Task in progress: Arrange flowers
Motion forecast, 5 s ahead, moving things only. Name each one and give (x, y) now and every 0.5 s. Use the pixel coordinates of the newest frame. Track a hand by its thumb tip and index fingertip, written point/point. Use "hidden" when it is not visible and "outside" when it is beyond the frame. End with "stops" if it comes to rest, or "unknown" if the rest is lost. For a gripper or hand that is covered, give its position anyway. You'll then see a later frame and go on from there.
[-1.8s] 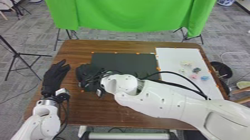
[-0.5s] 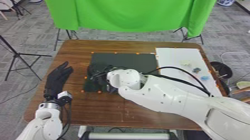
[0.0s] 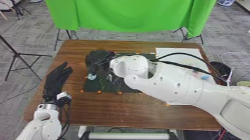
pink flower: (194, 77) (194, 77) (194, 77) (194, 77) (194, 77) (194, 77) hidden hidden hidden (94, 60) (93, 72)
left hand: (66, 62)/(71, 67) (64, 64)/(69, 69) (64, 65)/(68, 70) (65, 66)/(69, 71) (65, 66)/(70, 71) (66, 67)/(70, 72) (66, 67)/(71, 72) (65, 67)/(69, 72) (65, 66)/(69, 71) (65, 63)/(69, 69) (67, 61)/(72, 66)
right hand: (90, 73)/(87, 66) (141, 42)/(142, 31) (180, 36)/(184, 25) (190, 62)/(195, 55) (188, 76)/(192, 70) (190, 80)/(194, 74) (187, 77)/(191, 72) (179, 62)/(182, 58) (132, 60)/(133, 56) (95, 62)/(94, 58) (94, 73)/(92, 70)

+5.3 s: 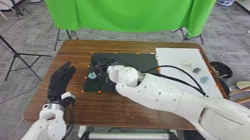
left hand: (70, 62)/(74, 66) (72, 62)/(76, 67) (73, 62)/(77, 66) (74, 62)/(77, 66) (74, 62)/(77, 66) (73, 62)/(76, 67) (71, 64)/(74, 69) (69, 66)/(73, 71) stops
right hand: (97, 75)/(95, 71) (98, 74)/(96, 70) (99, 74)/(97, 70) (98, 75)/(96, 71) (98, 76)/(95, 72) (104, 70)/(102, 62) (121, 53)/(122, 37) (144, 49)/(149, 30) (177, 65)/(186, 51) (198, 76)/(208, 67) (199, 81)/(207, 74)

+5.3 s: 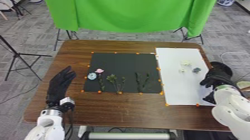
blue flower with yellow centre: hidden hidden hidden (108, 75) (110, 75) (112, 76) (114, 75) (113, 73) stops
left hand: (70, 66)/(74, 72) (69, 65)/(74, 70) (69, 64)/(73, 69) (68, 63)/(73, 68) (69, 62)/(73, 67) (70, 61)/(74, 66) stops
right hand: (200, 84)/(205, 79) (167, 81)/(170, 77) (134, 79)/(134, 75) (107, 77)/(106, 73) (109, 77)/(108, 73) (111, 77)/(110, 73) (112, 77)/(112, 73) (111, 76)/(111, 71) stops

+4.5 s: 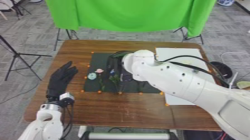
right hand: (110, 74)/(112, 70) (111, 75)/(113, 71) (110, 75)/(112, 70) (107, 77)/(111, 71) (103, 79)/(109, 71) (106, 71)/(110, 65) (134, 45)/(139, 35) (167, 47)/(173, 37) (177, 63)/(184, 56) (177, 74)/(182, 68) (181, 73)/(184, 69)

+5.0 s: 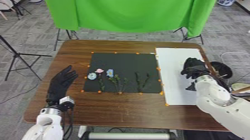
white daisy: (183, 71) (146, 57) (121, 61) (118, 70) (120, 75) (122, 75) stops
left hand: (71, 66)/(75, 71) (67, 65)/(71, 70) (66, 65)/(71, 70) (67, 65)/(72, 70) stops
right hand: (181, 73)/(184, 69) (146, 59)/(148, 55) (122, 63)/(122, 58) (119, 72)/(118, 68) (122, 76)/(120, 72) (122, 76)/(121, 70) (132, 66)/(130, 56) (167, 52)/(172, 39) (190, 68)/(200, 59) (189, 77)/(197, 68) (193, 73)/(197, 70)

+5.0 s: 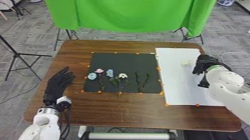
dark grey flower: (196, 70) (169, 66) (147, 64) (143, 66) (143, 69) stops
cream flower: (186, 63) hidden hidden hidden hidden hidden hidden (186, 63) (186, 63) (187, 59) (190, 51)
right hand: (193, 73)/(197, 70) (167, 67)/(170, 65) (145, 64)/(147, 61) (142, 67)/(142, 63) (142, 69)/(142, 66) (139, 71)/(142, 66) (143, 49)/(148, 40) (170, 54)/(178, 45) (181, 64)/(185, 57) (184, 61)/(187, 57) (187, 51)/(191, 49)

